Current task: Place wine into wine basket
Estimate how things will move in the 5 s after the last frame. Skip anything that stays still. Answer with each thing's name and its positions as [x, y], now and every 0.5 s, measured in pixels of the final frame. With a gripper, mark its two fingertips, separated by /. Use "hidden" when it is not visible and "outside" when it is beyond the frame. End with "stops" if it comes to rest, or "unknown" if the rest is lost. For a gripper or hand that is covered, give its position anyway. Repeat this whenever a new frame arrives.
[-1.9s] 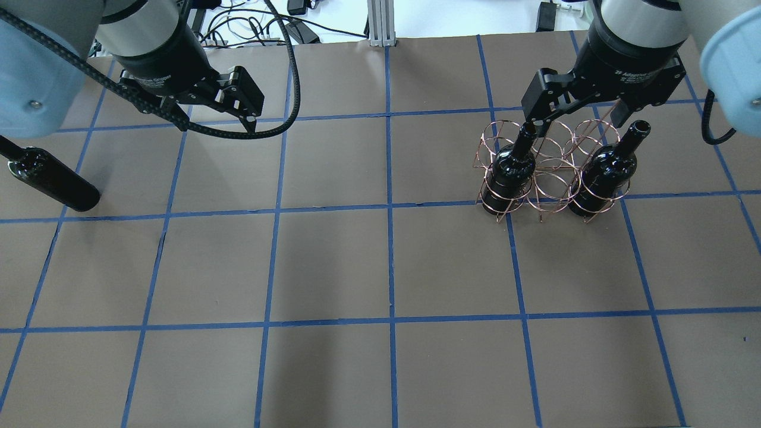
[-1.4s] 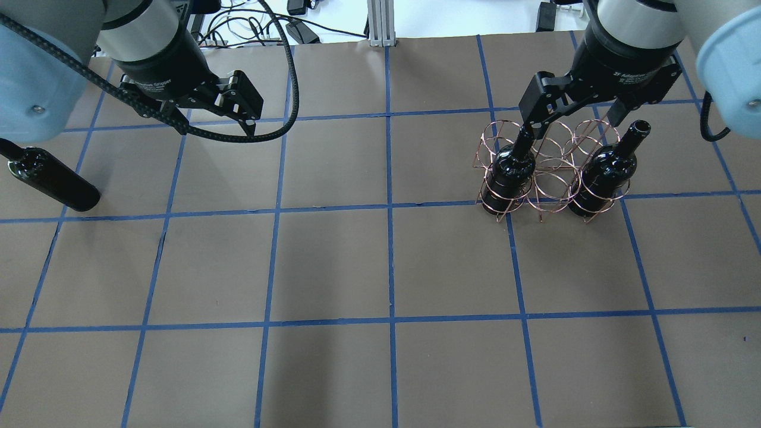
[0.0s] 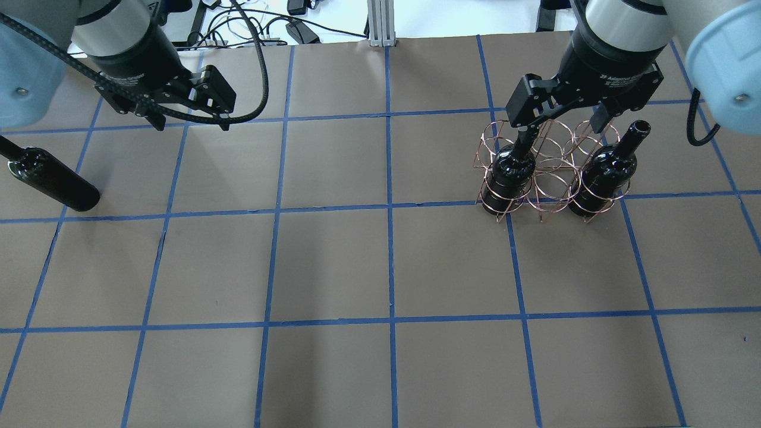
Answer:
dark wine bottle: [51, 176] [51, 176] [51, 176] [51, 176] [51, 176] [51, 176] [51, 176] [51, 175] [75, 167] [168, 160] [235, 168]
robot's left gripper: [166, 126]/[226, 125] [58, 112]/[114, 108] outside/[26, 110] outside/[6, 120] outside/[7, 132] outside/[17, 136] outside/[20, 141] outside/[15, 146] [23, 120]/[40, 118] [117, 102]/[135, 98] [218, 141]/[236, 137]

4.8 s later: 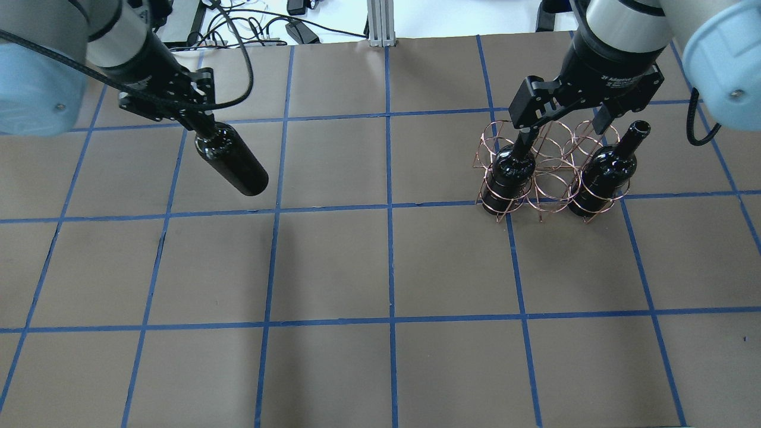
dark wine bottle: [230, 156] [248, 192] [266, 228] [275, 252] [277, 261] [277, 262] [277, 267] [277, 266] [277, 267] hidden hidden
robot's left gripper: [189, 124]/[208, 119] [245, 178]/[263, 175] [251, 214]/[269, 212] [252, 228]/[271, 226] [254, 231]/[273, 230] [232, 221]/[284, 217] [179, 167]/[242, 162] [76, 128]/[141, 126] [6, 136]/[70, 134] outside/[46, 133] outside/[42, 129]
robot's right gripper: [530, 135]/[598, 126] [533, 136]/[602, 126] [536, 135]/[604, 124] [535, 136]/[603, 125] [536, 136]/[605, 125] [535, 136]/[604, 125] [504, 142]/[575, 136] [417, 167]/[488, 167] [301, 199]/[369, 205] [242, 237]/[305, 246] [230, 246]/[289, 253]

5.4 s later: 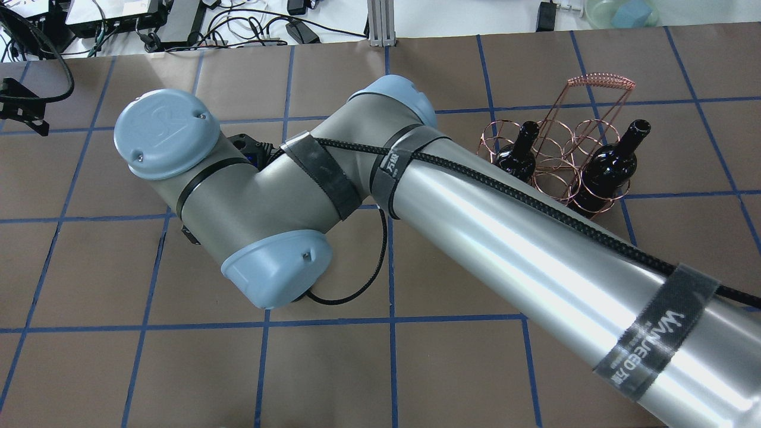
dark wine bottle: hidden hidden [277, 267] [285, 261] [332, 234] [456, 211] [566, 176] [601, 153] [596, 140] [588, 138] [580, 138]
robot's left gripper: outside/[44, 131] outside/[46, 131] outside/[47, 132] outside/[48, 132] outside/[52, 132] [16, 128]/[77, 121] [78, 116]/[140, 106] [110, 120]/[174, 111] [124, 126]/[187, 116] [129, 131]/[192, 121] [124, 126]/[187, 116]
robot's right gripper: [232, 247]/[289, 253] [240, 245]/[291, 249] [251, 249]/[280, 252] [256, 247]/[275, 248] [315, 204]/[337, 205] [448, 174]/[474, 173] [570, 131]/[597, 128] [631, 106]/[657, 103] [619, 90]/[644, 88] [610, 90]/[633, 87] [601, 89]/[623, 87]

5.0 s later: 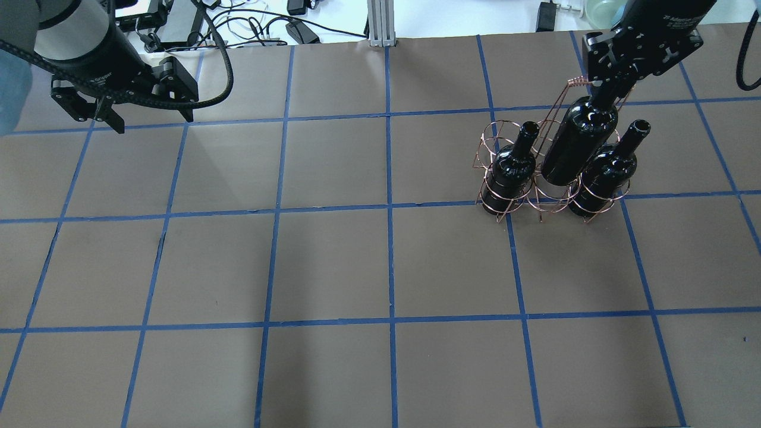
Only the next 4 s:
dark wine bottle: [580, 138] [578, 138] [575, 147] [569, 156] [563, 166] [559, 174] stops
robot's left gripper: [125, 127]/[188, 116] [112, 125]/[176, 113] [117, 132]/[180, 121] [130, 137]/[191, 126] [133, 146]/[196, 136] [153, 161]/[215, 152] [164, 161]/[226, 152] stops
robot's right gripper: [601, 89]/[624, 87] [597, 91]/[619, 89] [595, 100]/[617, 98] [586, 113]/[607, 111] [577, 130]/[596, 128] [574, 138]/[593, 137] [570, 136]/[599, 135] [556, 105]/[622, 100] [522, 117]/[592, 109]

